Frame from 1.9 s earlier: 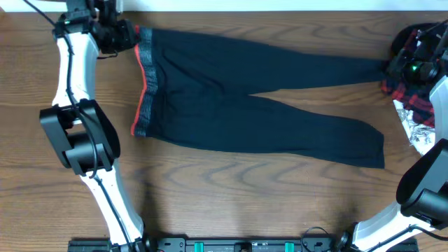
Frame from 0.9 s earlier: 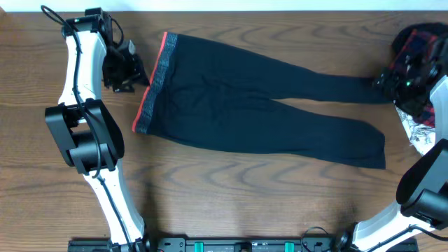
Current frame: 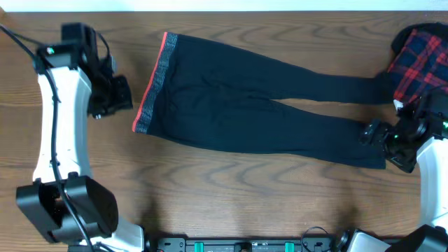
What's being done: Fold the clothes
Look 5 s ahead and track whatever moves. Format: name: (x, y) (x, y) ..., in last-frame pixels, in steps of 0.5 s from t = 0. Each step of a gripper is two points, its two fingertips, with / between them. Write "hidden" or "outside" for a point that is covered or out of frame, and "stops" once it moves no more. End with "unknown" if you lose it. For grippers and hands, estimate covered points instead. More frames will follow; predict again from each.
dark leggings with red-trimmed waistband: (245, 102) (245, 102) (245, 102) (245, 102) (245, 103) (242, 105) (240, 106) (240, 106) (239, 106) (236, 108) (232, 112)
robot's left gripper: (116, 113)/(132, 109) (124, 129)/(145, 125) (125, 125)/(145, 121) (137, 128)/(151, 125) (145, 133)/(146, 133) (131, 131)/(132, 130) (129, 131)/(130, 131) (129, 131)/(130, 131) (129, 132)/(130, 132) (121, 124)/(122, 124) (119, 128)/(119, 128)
robot's right gripper: (359, 137)/(390, 158) (363, 138)/(392, 160) (363, 136)/(392, 158) (363, 137)/(392, 159) (364, 137)/(393, 160) (372, 140)/(399, 164) (376, 151)/(396, 170) (374, 156)/(388, 169) (376, 162)/(376, 162) (381, 149)/(381, 149) (389, 151)/(389, 151)

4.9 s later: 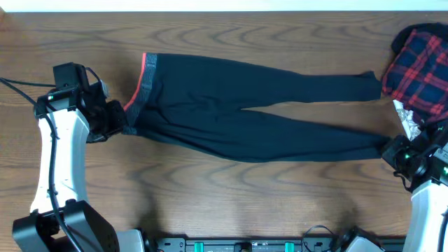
dark leggings with red-trimmed waistband: (233, 111) (230, 116) (228, 122) (233, 116) (231, 117) (228, 121) stops
robot's left gripper: (120, 126)/(120, 126) (110, 127)/(111, 127) (106, 130)/(106, 130) (101, 117)/(101, 117) (101, 106)/(102, 105) (123, 129)/(124, 128) (127, 168)/(146, 155) (134, 179)/(152, 164) (146, 188)/(163, 175) (137, 188)/(155, 174) (156, 181)/(162, 176)
robot's right gripper: (389, 148)/(389, 148) (389, 159)/(389, 159) (394, 160)/(394, 160) (400, 154)/(400, 154) (401, 124)/(401, 124) (388, 117)/(388, 117) (386, 122)/(386, 122) stops

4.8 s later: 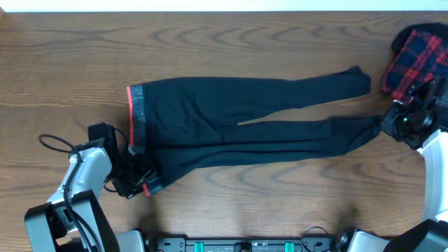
robot's left gripper: (145, 186)/(159, 174) (162, 179)/(162, 179) (164, 170)/(166, 168) (168, 159)/(169, 158) (166, 152)/(166, 152) (152, 140)/(153, 140) (140, 147)/(145, 143) (136, 182)/(148, 172) (166, 177)/(174, 168) (167, 170)/(173, 163) (162, 158)/(168, 152)

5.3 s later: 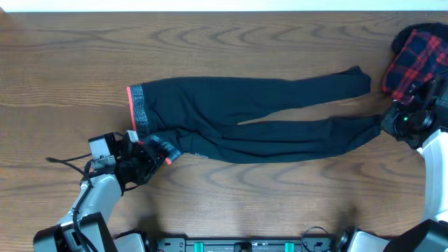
dark leggings with red-trimmed waistband: (232, 118) (233, 118) (234, 117) (237, 115) (239, 108) (235, 103) (230, 100) (226, 98) stops
robot's left gripper: (164, 155)/(165, 153) (162, 150)/(164, 148) (162, 138)/(163, 138) (154, 124)/(155, 124) (139, 102)/(139, 102) (132, 92)/(133, 91) (124, 86)/(124, 86) (123, 81)/(124, 80) (125, 78)/(125, 77) (123, 77)/(124, 76) (119, 78)/(124, 76)
robot's right gripper: (386, 122)/(386, 122) (386, 122)/(386, 122) (386, 122)/(386, 122) (388, 118)/(388, 118) (398, 100)/(398, 100) (399, 88)/(399, 88) (390, 91)/(390, 91) (389, 89)/(389, 89) (377, 81)/(377, 81) (377, 75)/(377, 75) (370, 69)/(385, 81)

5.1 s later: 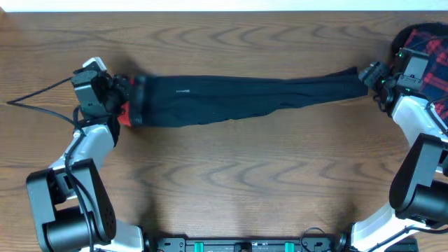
dark leggings with red-trimmed waistband: (223, 97) (223, 97) (222, 97) (221, 99) (218, 113) (216, 120) (217, 118) (217, 118) (217, 118) (219, 117) (225, 117)
robot's left gripper: (118, 80)/(126, 75) (122, 84)/(138, 74) (163, 103)/(164, 102) (165, 116)/(167, 115) (166, 148)/(166, 147) (156, 147)/(157, 147) (158, 141)/(158, 140) stops
robot's right gripper: (366, 66)/(388, 84) (354, 72)/(379, 89) (345, 78)/(371, 91) (338, 90)/(364, 103) (336, 95)/(362, 109) (336, 96)/(364, 104) (341, 88)/(359, 90) (340, 88)/(357, 89) (347, 88)/(347, 88) (354, 91)/(354, 91) (376, 85)/(376, 85)

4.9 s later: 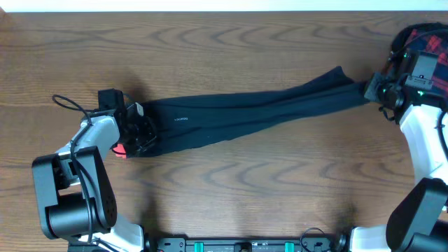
robot's right gripper: (376, 86)/(376, 86) (367, 76)/(382, 83) (348, 90)/(378, 100) (362, 86)/(375, 90) (356, 92)/(366, 95) (360, 93)/(360, 93) (371, 72)/(371, 72) (354, 64)/(378, 77) (350, 86)/(372, 95) (364, 96)/(368, 98) (352, 88)/(356, 90)

